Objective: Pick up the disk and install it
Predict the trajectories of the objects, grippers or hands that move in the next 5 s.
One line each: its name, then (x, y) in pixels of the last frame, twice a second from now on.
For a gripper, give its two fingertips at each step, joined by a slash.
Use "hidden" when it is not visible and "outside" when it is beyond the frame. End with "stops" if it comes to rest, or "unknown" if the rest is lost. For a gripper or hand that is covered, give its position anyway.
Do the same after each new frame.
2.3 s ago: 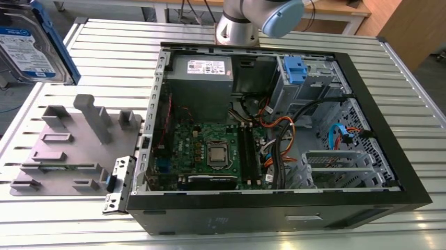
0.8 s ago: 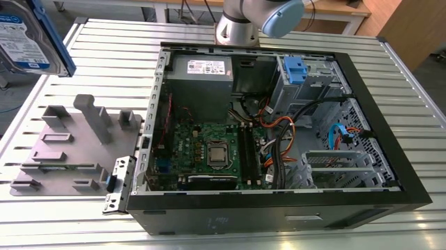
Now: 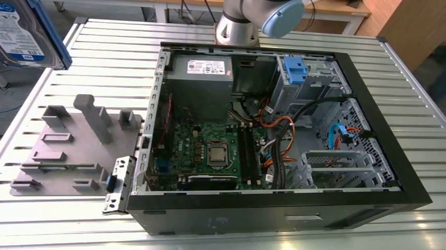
hard disk in blue caddy: (13, 24) (10, 19) (6, 15) (6, 14) (7, 13) (7, 12) (12, 12) (22, 12) (36, 12) (50, 13) (65, 13)

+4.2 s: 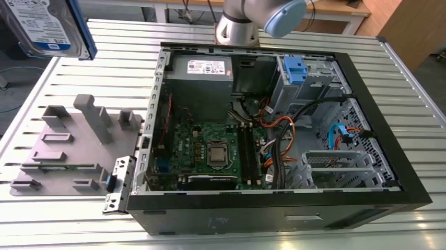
hard disk in blue caddy: (42, 12) (56, 13) (71, 13) (85, 14) (100, 14) (115, 15) (130, 15) (145, 16) (159, 16) (169, 17) (179, 17)

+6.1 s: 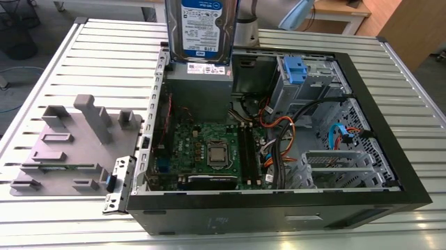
hard disk in blue caddy: (201, 18) (205, 18) (208, 18) (213, 18) (220, 19) (227, 19) (232, 19) (232, 19) (233, 19) (235, 20) (238, 20)

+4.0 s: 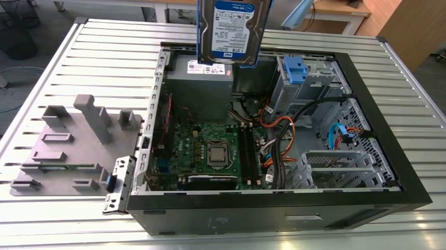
hard disk in blue caddy: (233, 19) (235, 20) (238, 20) (240, 20) (242, 20) (244, 20) (246, 21) (248, 21) stops

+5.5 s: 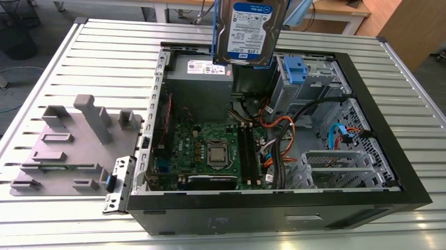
hard disk in blue caddy: (251, 21) (251, 21) (251, 22) (252, 25) (252, 27) (253, 30) (254, 36) (256, 45) (259, 54) (261, 64) (263, 75)
black robot gripper: outside outside outside outside outside (259, 9)/(256, 2) (260, 15)/(257, 6) (262, 24)/(259, 14) (264, 34)/(261, 23) (267, 44)/(263, 33) (270, 56)/(266, 44)

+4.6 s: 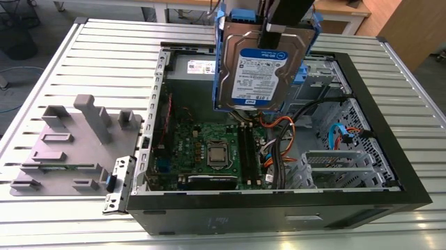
hard disk in blue caddy: (261, 66) (264, 77) (267, 89) (270, 102) (271, 107) (273, 107) (278, 107) (287, 108) (300, 108) (311, 109) (321, 109)
black robot gripper: (268, 47)/(263, 35) (271, 59)/(266, 46) (275, 72)/(270, 59) (278, 87)/(273, 72) (280, 92)/(275, 77) (282, 92)/(276, 77) (288, 93)/(282, 78) (298, 94)/(292, 78) (312, 94)/(305, 79) (324, 95)/(317, 79) (335, 95)/(328, 80)

